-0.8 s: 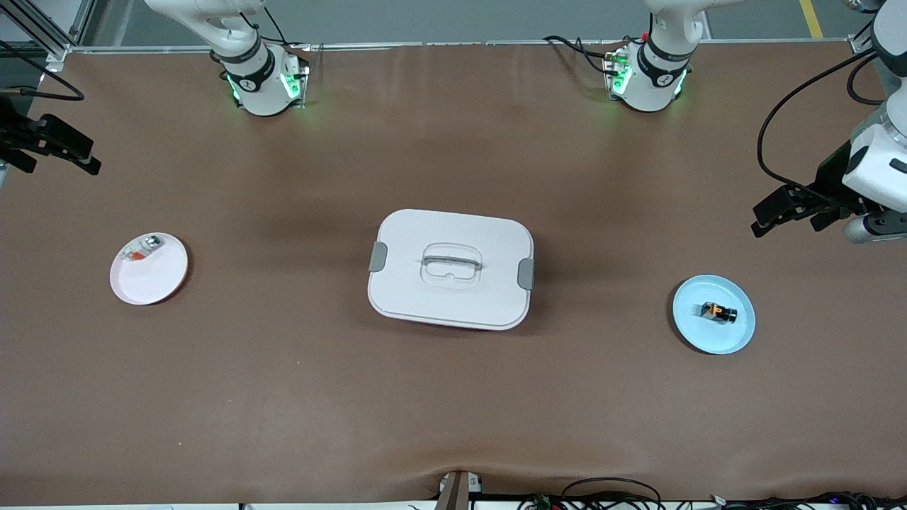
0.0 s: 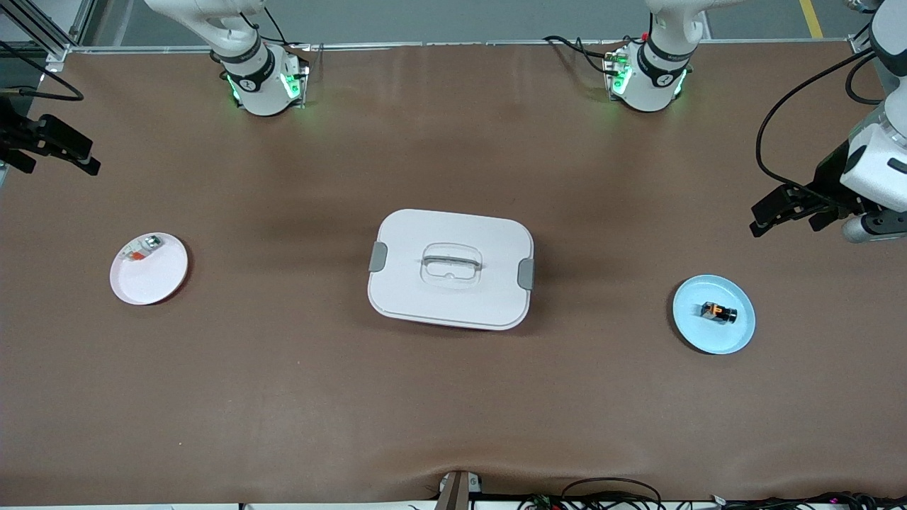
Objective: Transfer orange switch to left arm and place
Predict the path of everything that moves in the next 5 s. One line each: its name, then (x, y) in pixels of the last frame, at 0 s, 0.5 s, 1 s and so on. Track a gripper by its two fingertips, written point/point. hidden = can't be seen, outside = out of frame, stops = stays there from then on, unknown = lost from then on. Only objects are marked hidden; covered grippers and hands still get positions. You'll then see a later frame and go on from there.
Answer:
robot's left gripper: (756, 232)/(810, 227) (755, 232)/(809, 227) (759, 233)/(813, 227) (759, 235)/(813, 228) (769, 236)/(823, 229) (774, 236)/(831, 230) (773, 230)/(831, 226) stops
robot's right gripper: (35, 168)/(95, 170) (35, 168)/(95, 170) (34, 169)/(94, 170) (17, 166)/(79, 168) (20, 180)/(82, 181) (77, 188)/(130, 182) (107, 187)/(158, 182) (69, 189)/(126, 189) (50, 183)/(110, 187) (50, 177)/(109, 183) (47, 170)/(106, 178)

